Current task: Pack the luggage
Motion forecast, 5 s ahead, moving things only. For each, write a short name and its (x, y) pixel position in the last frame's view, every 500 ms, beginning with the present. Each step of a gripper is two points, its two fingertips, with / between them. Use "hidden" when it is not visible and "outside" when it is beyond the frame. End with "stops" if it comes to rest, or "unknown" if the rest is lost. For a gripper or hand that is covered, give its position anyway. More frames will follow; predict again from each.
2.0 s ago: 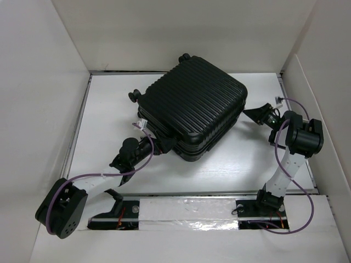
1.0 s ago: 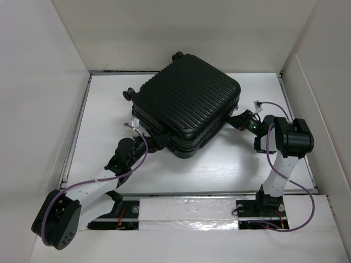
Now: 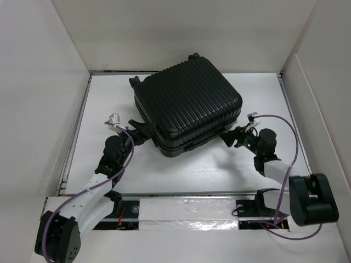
black ribbed suitcase: (187, 105) (187, 105) (187, 105) (187, 105) (187, 104) (187, 104) (195, 101) (197, 101) (201, 113) (201, 120) (201, 120)
robot's left gripper: (144, 127)/(154, 122) (143, 130)/(154, 125) (147, 130)/(158, 128) (147, 131)/(158, 129) (148, 131)/(158, 129) (154, 138)/(155, 138) (169, 135)/(170, 134) (160, 128)/(161, 128) (144, 126)/(156, 120) (143, 97)/(154, 87) (147, 94)/(155, 86)
robot's right gripper: (220, 133)/(228, 131) (247, 117)/(249, 117) (238, 123)/(243, 122) (234, 121)/(239, 119) (233, 120)/(233, 120) (229, 122)/(229, 122) (213, 134)/(213, 134) (163, 147)/(163, 147) (176, 166)/(176, 166) (183, 175)/(183, 175) (183, 175)/(183, 175)

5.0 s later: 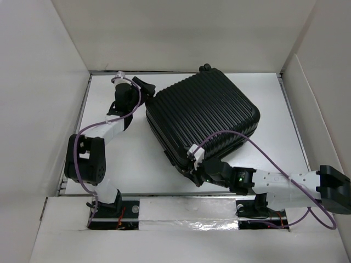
black ribbed suitcase: (201, 120) (201, 120) (189, 111) (199, 112) (194, 102) (190, 106) (192, 105) stops
robot's left gripper: (147, 94)/(155, 86) (144, 94)/(149, 89) (128, 117)/(132, 112) (156, 129)/(161, 126) (182, 145)/(187, 145) (195, 145)/(196, 145) (165, 143)/(176, 144) (165, 145)/(179, 149) (176, 142)/(190, 149) (186, 140)/(195, 146) (194, 140)/(200, 144)
robot's right gripper: (183, 175)/(183, 175) (187, 174)/(187, 174) (211, 155)/(211, 155) (186, 157)/(186, 157) (209, 139)/(209, 139) (194, 154)/(194, 154) (208, 147)/(208, 147) (213, 145)/(213, 145) (213, 145)/(213, 145) (213, 145)/(213, 145) (200, 155)/(200, 155)

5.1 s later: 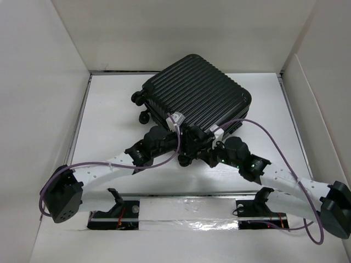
black ribbed suitcase: (194, 105) (192, 103) (188, 101) (188, 101) (187, 101) stops
robot's left gripper: (194, 140)/(200, 143) (186, 139)/(192, 140) (177, 137)/(182, 138) (176, 138)/(180, 138) (173, 138)/(177, 137) (172, 138)/(176, 137) (173, 141)/(179, 141) (173, 141)/(179, 140) (166, 138)/(174, 137) stops
robot's right gripper: (196, 156)/(196, 156) (180, 152)/(180, 152) (172, 154)/(177, 149) (168, 156)/(178, 145) (161, 156)/(172, 146) (165, 148)/(173, 143) (162, 151)/(173, 145) (165, 150)/(174, 144) (159, 151)/(170, 143) (157, 150)/(168, 143) (159, 146)/(169, 140)

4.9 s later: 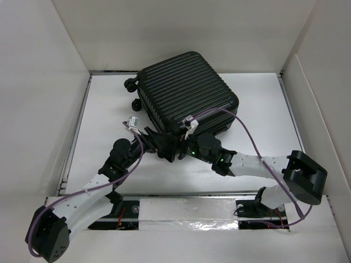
black ribbed suitcase: (185, 100) (184, 100) (184, 100) (184, 100) (184, 100) (184, 100) (184, 100) (189, 99) (196, 97) (200, 96) (199, 98)
robot's left gripper: (165, 137)/(173, 136) (159, 138)/(169, 137) (151, 145)/(164, 144) (145, 147)/(147, 147) (152, 155)/(159, 154) (155, 147)/(161, 146) (157, 150)/(162, 149) (157, 148)/(162, 148) (161, 142)/(165, 142) (171, 148)/(175, 149) (170, 148)/(174, 149)
robot's right gripper: (158, 148)/(168, 141) (161, 142)/(163, 141) (166, 125)/(168, 125) (163, 114)/(172, 108) (151, 136)/(159, 123) (147, 139)/(147, 119) (154, 146)/(151, 130) (157, 138)/(158, 126) (165, 128)/(172, 117) (164, 129)/(172, 119) (162, 117)/(162, 117)

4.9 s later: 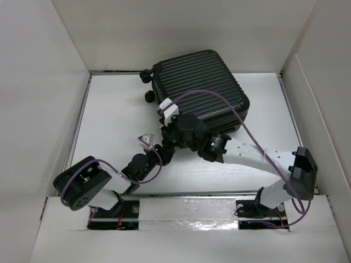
black ribbed suitcase: (199, 98) (199, 98) (199, 96) (200, 95) (199, 95) (198, 95) (198, 95) (199, 94) (201, 95) (198, 100) (179, 128)
robot's left gripper: (170, 148)/(174, 149) (170, 148)/(175, 149) (173, 136)/(178, 137) (176, 134)/(178, 134) (173, 132)/(175, 132) (168, 130)/(169, 130) (164, 128)/(166, 128) (162, 123)/(164, 123) (140, 121)/(151, 116) (125, 124)/(134, 118) (109, 129)/(117, 122)
robot's right gripper: (162, 119)/(162, 118) (161, 112)/(161, 112) (164, 120)/(164, 120) (165, 127)/(169, 122) (162, 123)/(169, 108) (166, 132)/(168, 117) (162, 129)/(163, 119) (161, 126)/(161, 116) (165, 129)/(165, 119) (157, 137)/(157, 128) (137, 167)/(139, 145)

